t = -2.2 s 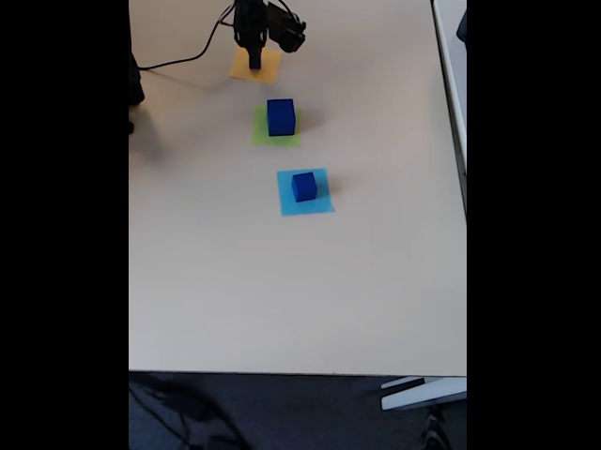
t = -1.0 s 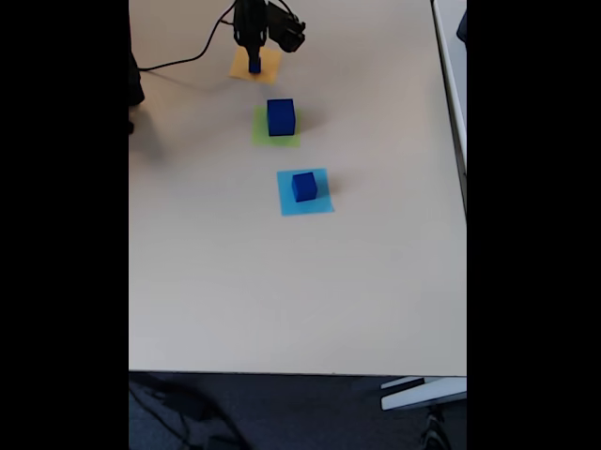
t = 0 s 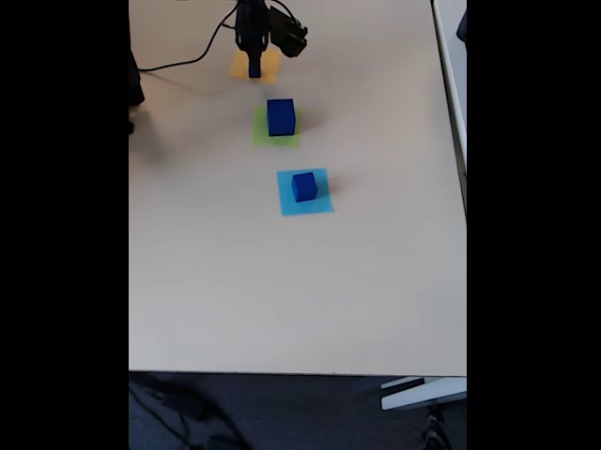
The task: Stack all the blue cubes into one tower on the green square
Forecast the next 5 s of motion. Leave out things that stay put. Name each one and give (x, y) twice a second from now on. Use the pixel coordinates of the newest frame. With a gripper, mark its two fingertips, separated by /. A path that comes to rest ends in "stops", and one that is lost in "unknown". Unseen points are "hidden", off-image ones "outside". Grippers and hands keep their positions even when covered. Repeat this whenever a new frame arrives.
gripper: (261, 61)/(260, 70) (269, 59)/(267, 74) (273, 48)/(270, 68) (268, 58)/(265, 77) (266, 62)/(264, 77) (264, 60)/(262, 75) (262, 62)/(260, 76) (261, 64)/(259, 76) (260, 59)/(258, 72) stops

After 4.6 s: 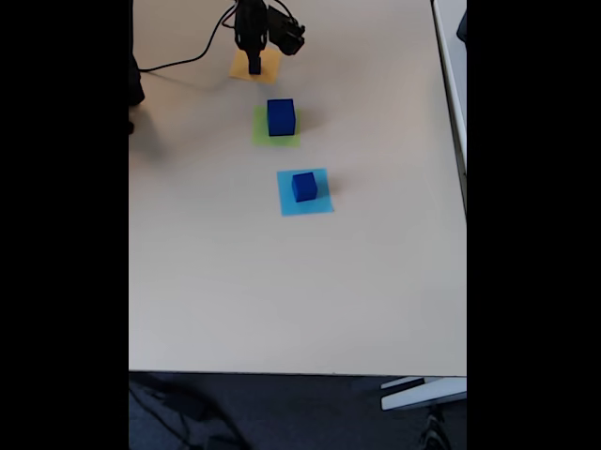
gripper: (260, 59)/(258, 70) (260, 57)/(258, 67) (261, 56)/(259, 67) (262, 54)/(261, 64) (263, 52)/(262, 62) (269, 48)/(267, 65) (292, 46)/(294, 76) (333, 77)/(343, 105) (328, 126)/(338, 161) (325, 150)/(334, 183) (304, 168)/(311, 201)

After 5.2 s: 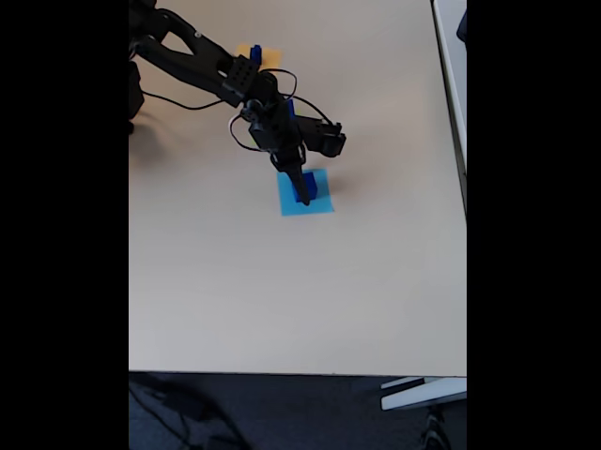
medium blue cube: (304, 187) (304, 187) (304, 187) (304, 183) (304, 181) (300, 171) (300, 145) (303, 111) (295, 95) (289, 94) (286, 98)
gripper: (303, 171)/(309, 204) (302, 175)/(307, 204) (310, 178)/(311, 205) (312, 176)/(310, 197) (312, 176)/(311, 188) (304, 165)/(305, 177) (306, 145)/(307, 158) (309, 102)/(309, 115) (302, 88)/(302, 100) (296, 91)/(296, 103) (292, 92)/(292, 104)

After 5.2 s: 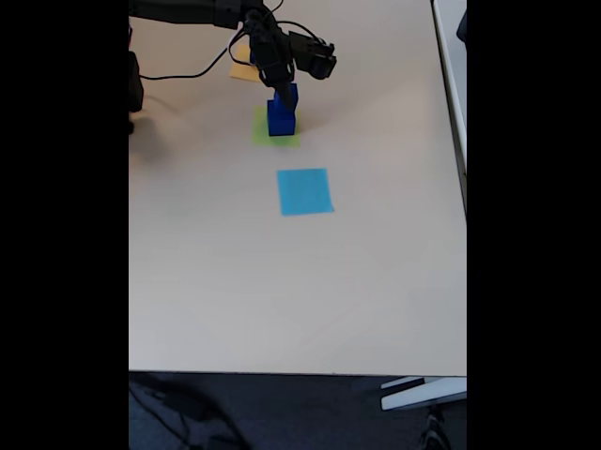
gripper: (292, 92)/(292, 104) (288, 95)/(289, 106) (288, 97)/(289, 109) (288, 98)/(289, 110) (289, 98)/(290, 110) (289, 98)/(290, 112) (289, 98)/(290, 118) (291, 97)/(293, 124) (295, 92)/(298, 118) (295, 92)/(298, 116) (288, 91)/(291, 113)

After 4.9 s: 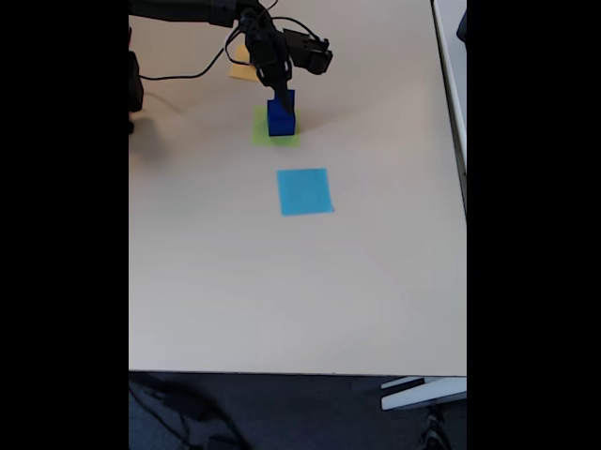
gripper: (288, 91)/(291, 113) (285, 91)/(288, 112) (288, 92)/(292, 114) (298, 86)/(303, 108) (313, 79)/(318, 95) (315, 85)/(317, 94) (314, 88)/(317, 98) (309, 89)/(312, 99) (306, 89)/(309, 100) (302, 91)/(304, 101) (300, 91)/(302, 100)

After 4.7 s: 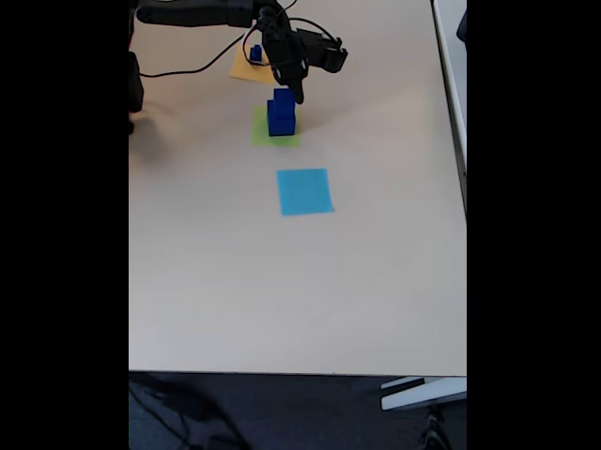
gripper: (299, 91)/(302, 100) (300, 90)/(302, 98) (297, 89)/(299, 96) (297, 87)/(299, 94) (302, 84)/(304, 93) (323, 48)/(328, 61) (292, 27)/(293, 38) (272, 23)/(273, 35) (265, 27)/(265, 39) (267, 35)/(267, 46) (266, 41)/(266, 52)

